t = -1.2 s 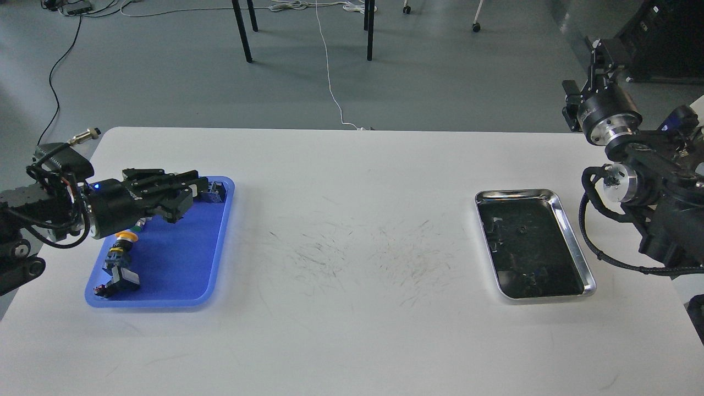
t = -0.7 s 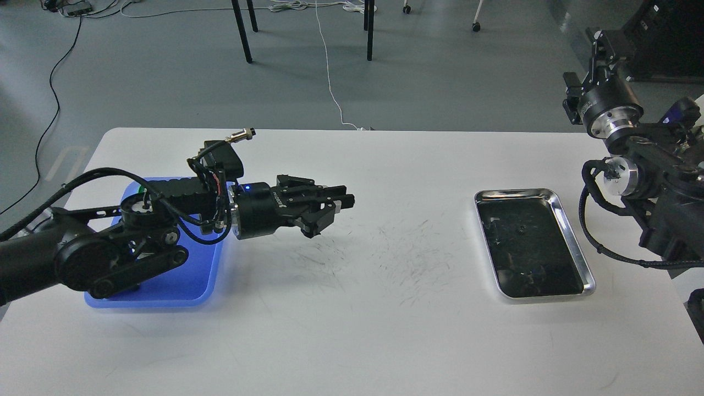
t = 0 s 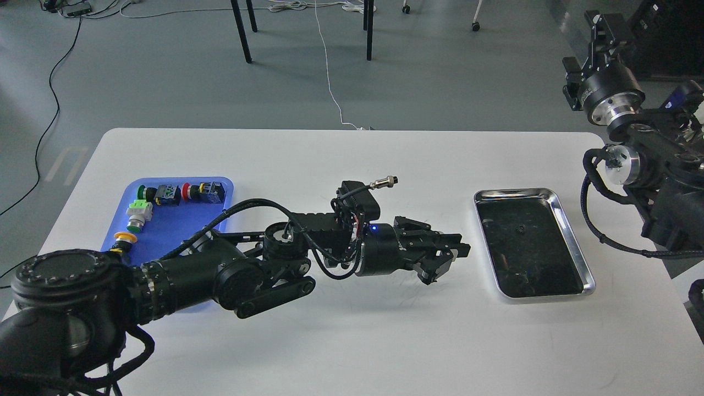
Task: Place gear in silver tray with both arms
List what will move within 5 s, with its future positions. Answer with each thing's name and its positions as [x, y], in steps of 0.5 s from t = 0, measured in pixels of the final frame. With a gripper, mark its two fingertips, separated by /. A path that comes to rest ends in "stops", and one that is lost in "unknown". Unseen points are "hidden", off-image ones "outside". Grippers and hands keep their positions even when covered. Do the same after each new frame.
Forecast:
small black gear: [463, 250] [408, 241] [408, 253] [411, 259] stops
robot's left gripper: [465, 247]/[462, 243] [410, 238]/[407, 236] [412, 252]/[408, 248] [416, 257]/[409, 251] [418, 258]/[406, 248] [426, 195]/[404, 185] [367, 131]/[337, 131] [287, 104]/[266, 123] [234, 90]/[229, 124] [197, 71]/[203, 110] [181, 64]/[189, 104]
robot's right gripper: [589, 13]/[567, 56] [588, 8]/[567, 52] [584, 6]/[564, 50] [585, 7]/[566, 50] [583, 9]/[564, 52] [572, 3]/[556, 47] outside/[554, 39] outside/[533, 41] [458, 92]/[479, 108] [447, 171]/[474, 160] [440, 234]/[460, 204]

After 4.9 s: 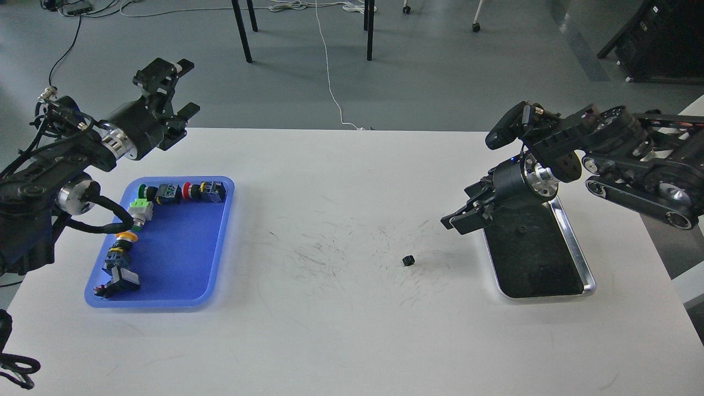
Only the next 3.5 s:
robot's left gripper: [183, 64]/[191, 104] [161, 57]/[176, 99] [136, 48]/[162, 91] [130, 52]/[157, 94] [129, 54]/[156, 96] stops
robot's right gripper: [444, 228]/[465, 200] [417, 271]/[431, 237] [411, 280]/[423, 246] [404, 279]/[412, 256] [414, 278]/[421, 258] [406, 273]/[412, 257] [409, 268]/[410, 262] [412, 258]/[412, 258]

